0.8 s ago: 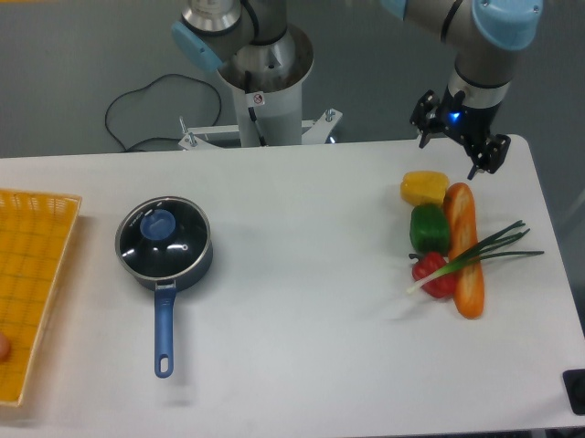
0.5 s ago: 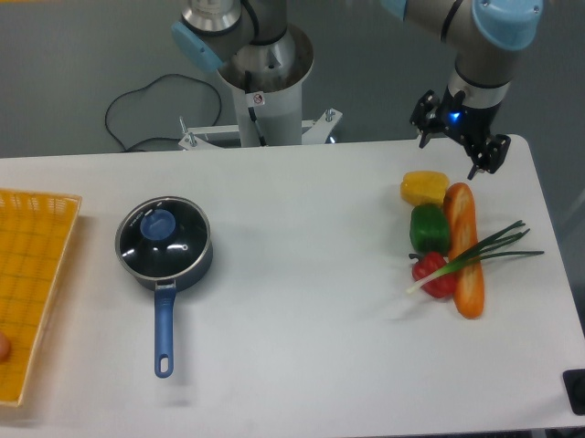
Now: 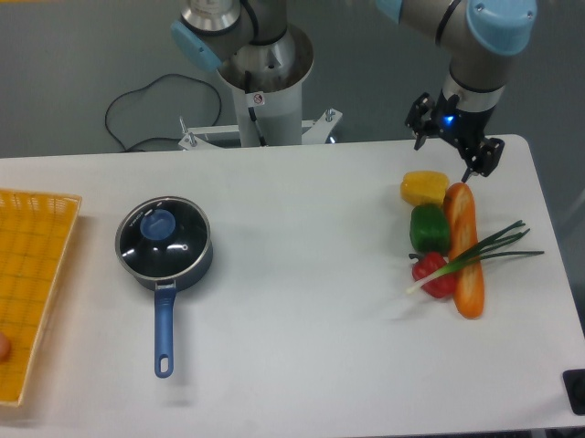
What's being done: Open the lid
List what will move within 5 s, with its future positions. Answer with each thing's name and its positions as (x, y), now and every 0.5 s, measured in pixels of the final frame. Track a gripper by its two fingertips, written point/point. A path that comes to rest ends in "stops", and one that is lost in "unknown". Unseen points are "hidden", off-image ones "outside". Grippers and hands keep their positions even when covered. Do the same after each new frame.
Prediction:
gripper: (467, 177)/(422, 148) (456, 175)/(413, 146) (425, 167)/(380, 142) (381, 148)/(337, 124) (315, 155)/(272, 132) (262, 164)/(218, 144) (222, 165)/(176, 150) (196, 194)/(150, 179) (189, 210)/(142, 198) (185, 221)/(139, 209) (183, 223)/(137, 211)

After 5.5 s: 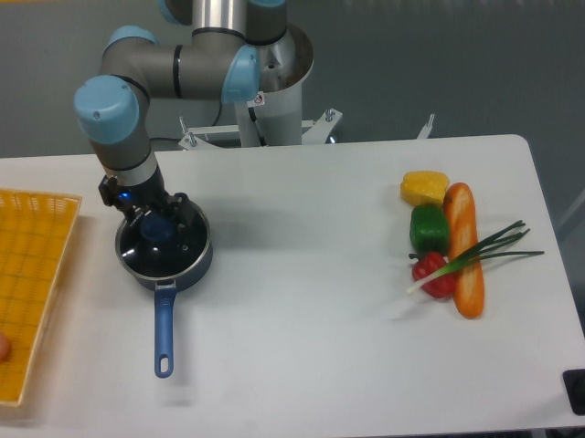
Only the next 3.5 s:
glass lid with blue knob: (163, 237) (162, 237) (161, 237) (161, 236) (158, 237) (156, 239) (171, 244) (207, 250)
gripper: (179, 230)/(133, 218) (179, 231)/(134, 220) (177, 232)/(135, 220) (174, 232)/(138, 223) (171, 233)/(141, 225) (169, 234)/(140, 226) (171, 237)/(142, 230) (214, 242)/(184, 235)

